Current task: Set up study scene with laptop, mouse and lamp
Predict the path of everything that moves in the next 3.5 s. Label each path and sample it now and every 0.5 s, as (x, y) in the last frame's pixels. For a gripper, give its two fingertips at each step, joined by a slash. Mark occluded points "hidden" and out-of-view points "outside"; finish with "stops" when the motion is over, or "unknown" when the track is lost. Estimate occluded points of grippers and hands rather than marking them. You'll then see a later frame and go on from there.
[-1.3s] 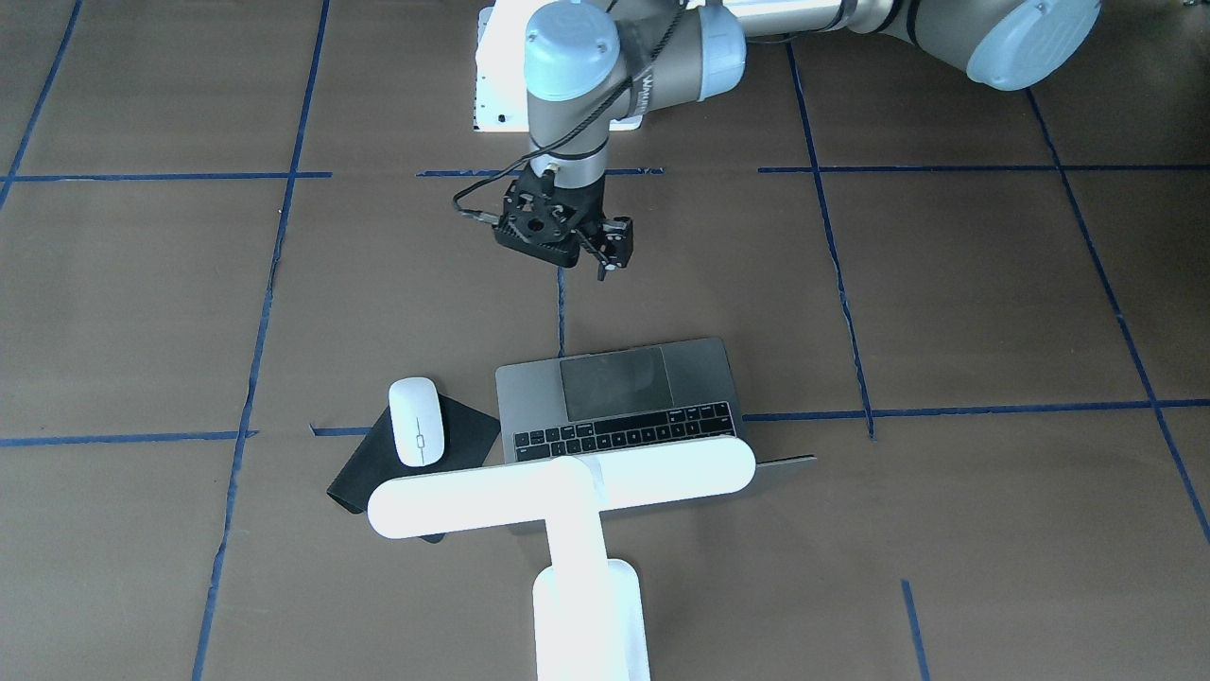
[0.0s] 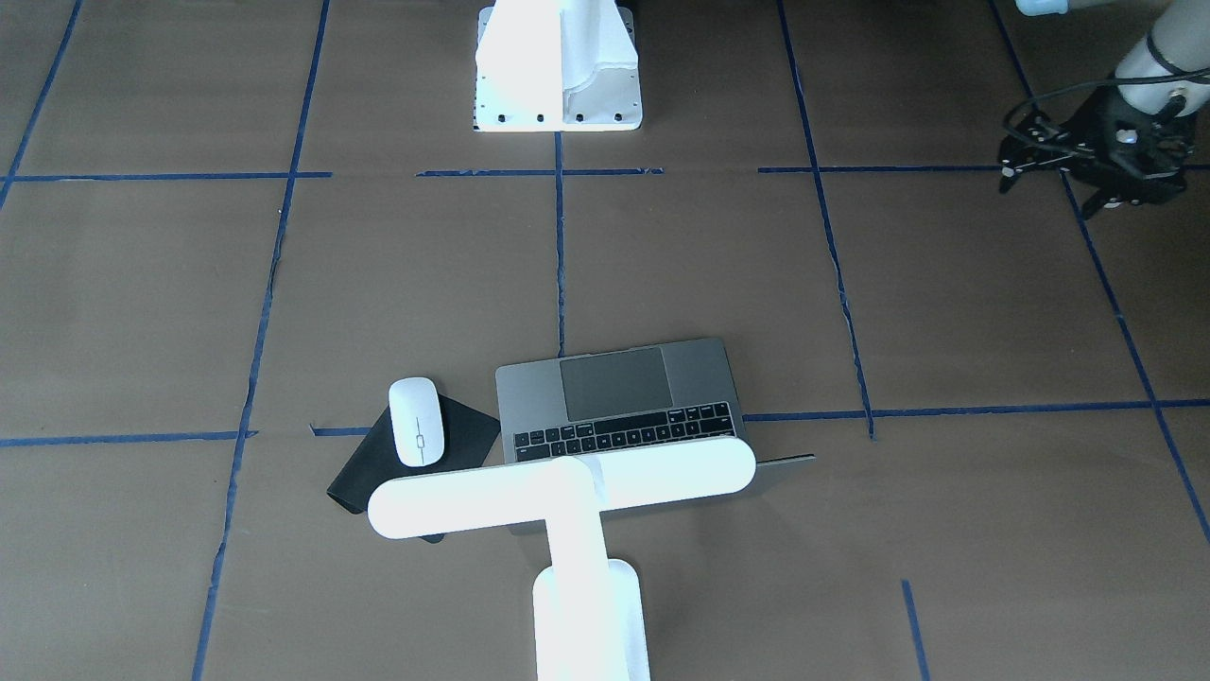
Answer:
robot's left gripper: (1073, 212)/(998, 189) outside/(1139, 156) outside outside outside stops

